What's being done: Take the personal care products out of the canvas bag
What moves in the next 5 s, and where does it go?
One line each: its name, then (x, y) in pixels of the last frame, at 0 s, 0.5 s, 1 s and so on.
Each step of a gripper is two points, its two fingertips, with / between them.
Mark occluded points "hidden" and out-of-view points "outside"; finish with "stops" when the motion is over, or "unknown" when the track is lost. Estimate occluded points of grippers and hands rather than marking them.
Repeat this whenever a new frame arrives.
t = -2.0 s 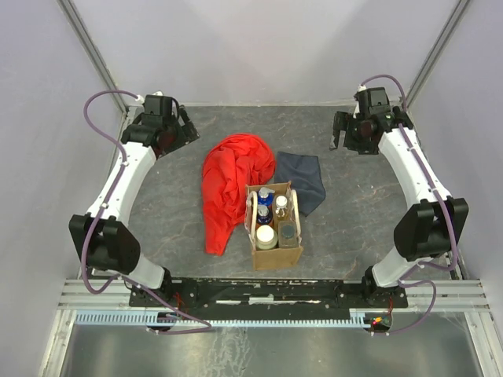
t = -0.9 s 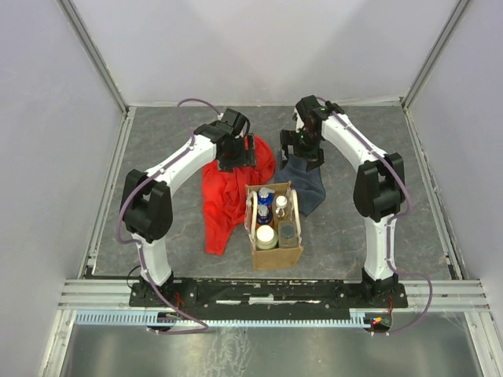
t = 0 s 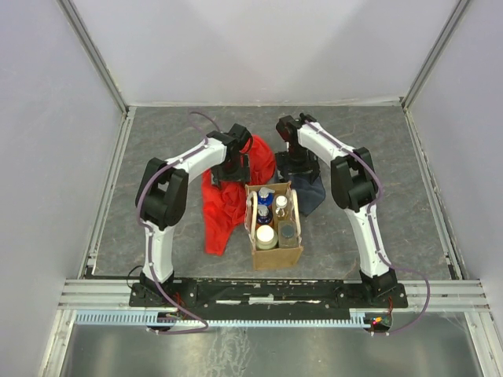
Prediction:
red cloth: (233, 184) (214, 173) (186, 152) stops
dark blue cloth: (301, 181) (310, 179) (365, 159) stops
robot's left gripper: (221, 188)/(243, 187) (193, 177)/(213, 170) (167, 157)/(184, 148) (179, 153)/(199, 142) (206, 172)/(228, 165) (219, 193)/(242, 187) (222, 189)/(246, 182) (244, 175)/(268, 170) (255, 192)/(279, 190) (240, 210)/(240, 210) (235, 218)/(235, 218)
robot's right gripper: (287, 188)/(311, 185) (304, 169)/(327, 171) (363, 150)/(385, 158) (320, 139)/(344, 143) (315, 168)/(342, 170) (310, 187)/(338, 187) (292, 183)/(319, 176) (259, 197)/(283, 190) (280, 210)/(307, 204) (279, 207)/(307, 202) (276, 203)/(290, 200)

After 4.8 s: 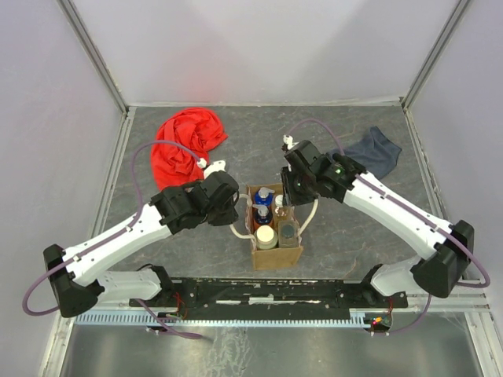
clear yellowish bottle with white cap: (281, 214) (280, 214) (280, 214) (281, 214) (281, 212) (281, 202) (279, 189) (286, 161) (299, 138) (296, 140) (292, 146)
robot's right gripper: (283, 203)/(291, 202) (272, 203)/(289, 200) (271, 208)/(289, 203) (272, 210)/(289, 204) (273, 209)/(290, 203) (271, 192)/(289, 185) (266, 176)/(283, 168) (272, 147)/(290, 140) (294, 119)/(312, 116) (286, 135)/(302, 133) (281, 137)/(302, 133)

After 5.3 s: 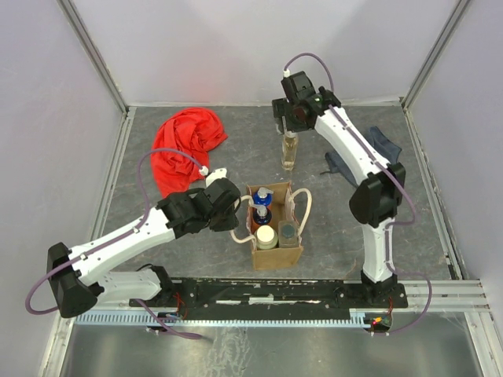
orange pump bottle with blue top: (262, 204) (262, 204) (262, 204) (262, 204) (262, 204) (264, 173) (267, 136) (266, 150) (266, 157) (269, 161) (270, 161)
robot's left gripper: (237, 223)/(237, 223) (233, 219)/(233, 219) (231, 220)/(231, 220) (230, 221)/(230, 221) (229, 221)/(229, 221) (229, 221)/(229, 221) (229, 222)/(229, 222) (228, 228)/(228, 228) stops
robot's right gripper: (282, 132)/(306, 127) (260, 173)/(283, 165) (252, 201)/(273, 191) (252, 203)/(272, 193) (255, 203)/(271, 196) (252, 171)/(269, 163) (259, 118)/(278, 113) (259, 142)/(274, 137) (257, 151)/(273, 147) (261, 159)/(284, 151) (262, 177)/(286, 166)

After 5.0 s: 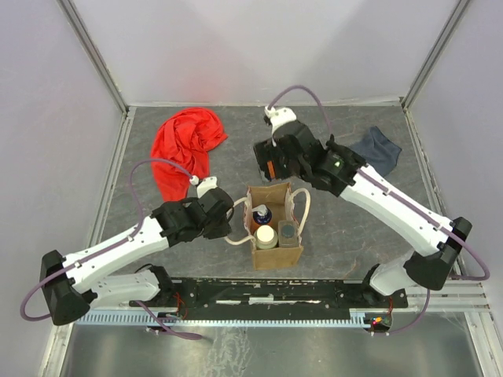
orange pump bottle with navy top: (261, 221) (261, 221) (261, 221) (261, 221) (264, 221) hidden hidden (305, 158) stops
robot's right gripper: (261, 169)/(286, 159) (260, 214)/(280, 202) (254, 220)/(275, 207) (252, 225)/(270, 212) (258, 216)/(272, 206) (269, 162)/(287, 152) (311, 139)/(330, 134) (296, 159)/(311, 155) (293, 157)/(315, 152) (281, 154)/(307, 145) (266, 219)/(285, 205)

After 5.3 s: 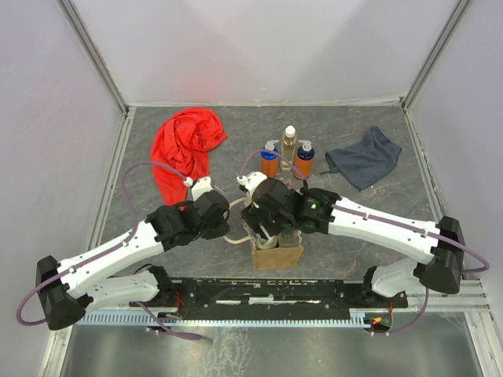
pale green bottle with cream cap: (266, 239) (267, 238) (268, 237) (276, 193) (286, 162) (288, 163) (285, 171) stops
robot's right gripper: (255, 234)/(272, 218) (255, 239)/(269, 225) (260, 236)/(270, 225) (257, 187)/(270, 176) (283, 146)/(298, 138) (278, 153)/(291, 146) (275, 162)/(289, 156) (278, 162)/(302, 151) (270, 192)/(291, 176) (273, 231)/(290, 216) (279, 242)/(291, 233)

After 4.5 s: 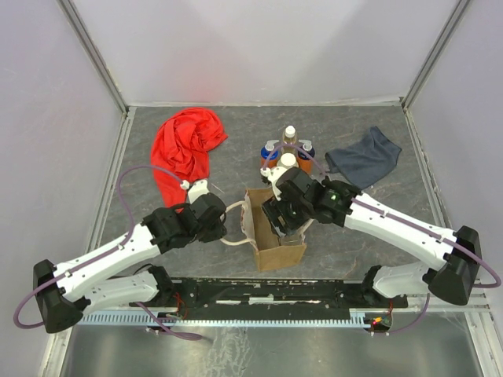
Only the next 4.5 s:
brown canvas bag: (274, 226) (275, 228) (277, 229) (260, 229) (239, 229) stops
clear square bottle with grey cap: (289, 234) (287, 237) (278, 223) (291, 154) (309, 172) (304, 186) stops
robot's left gripper: (225, 230)/(225, 230) (227, 230)/(227, 230) (226, 230)/(226, 230) (211, 226)/(211, 226) (202, 221)/(203, 220) (203, 225)/(204, 225) (203, 226)/(204, 225) (202, 213)/(207, 212) (163, 141)/(190, 130) (155, 145)/(180, 133)
robot's right gripper: (273, 231)/(291, 217) (279, 242)/(290, 233) (274, 220)/(286, 209) (284, 145)/(300, 136) (304, 158)/(319, 152) (296, 176)/(310, 171) (291, 169)/(314, 163) (311, 153)/(341, 148) (337, 134)/(367, 136) (335, 139)/(364, 141)

